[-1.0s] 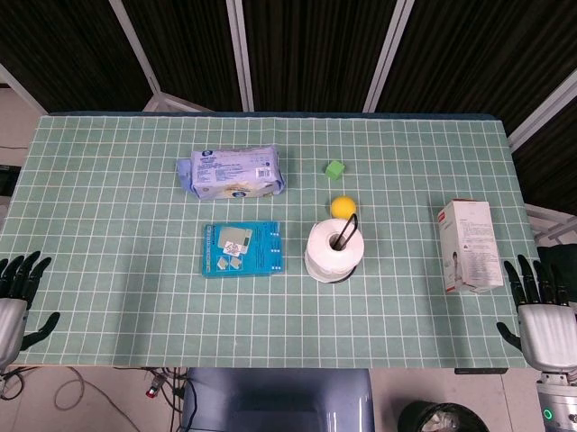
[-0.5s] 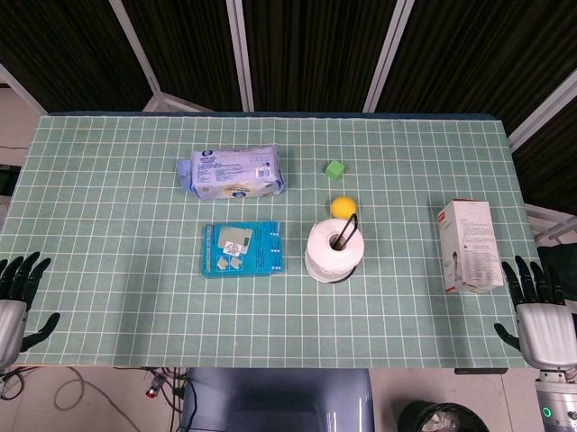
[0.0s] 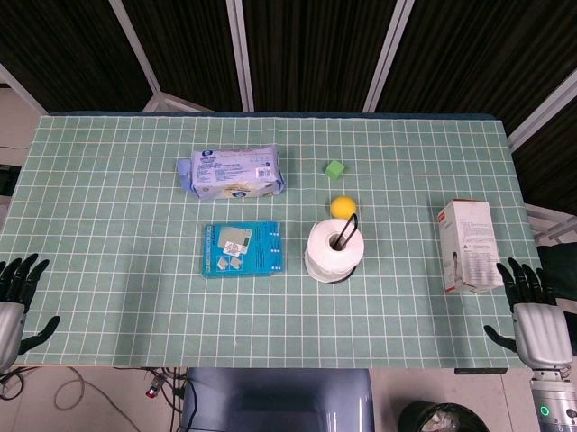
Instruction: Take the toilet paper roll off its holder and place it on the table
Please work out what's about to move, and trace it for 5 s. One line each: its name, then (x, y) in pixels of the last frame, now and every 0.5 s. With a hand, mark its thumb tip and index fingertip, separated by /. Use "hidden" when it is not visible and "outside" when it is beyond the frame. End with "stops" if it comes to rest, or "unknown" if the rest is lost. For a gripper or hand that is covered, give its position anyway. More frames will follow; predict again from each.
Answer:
white toilet paper roll: (334, 250) (334, 250) (334, 250) (334, 250) (334, 250) (334, 249) (329, 251) (327, 248) (336, 233) (360, 199) (412, 153)
black wire roll holder: (334, 253) (334, 253) (334, 253) (334, 253) (334, 253) (333, 251) (329, 252) (325, 250) (326, 246) (331, 241) (334, 239)
left robot hand: (58, 317)/(48, 261) (55, 316)/(43, 260) (54, 314)/(42, 258) stops
right robot hand: (485, 327)/(499, 264) (421, 297)/(439, 230) (375, 286)/(391, 224) (358, 280)/(373, 223) (343, 278)/(358, 223) (333, 275)/(352, 222) (325, 275)/(345, 224) (324, 272)/(343, 223) (335, 260)/(355, 208) (358, 233)/(385, 170) (404, 193)/(446, 122)

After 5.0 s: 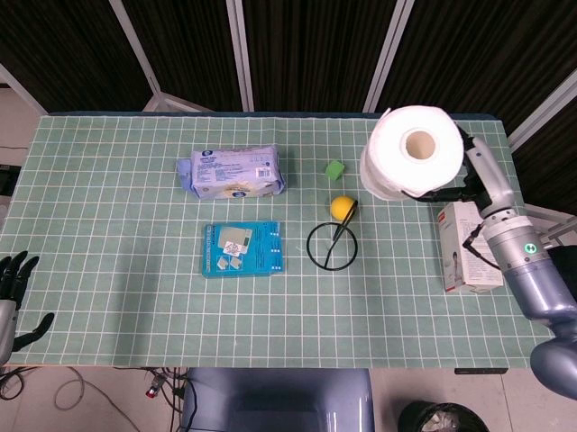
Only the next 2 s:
white toilet paper roll: (412, 153) (442, 202) (423, 292) (392, 298) (389, 302)
right robot hand: (404, 193)/(446, 122) (442, 240)/(467, 170) (425, 323)/(442, 263) (398, 330)/(409, 270) (392, 334)/(399, 270)

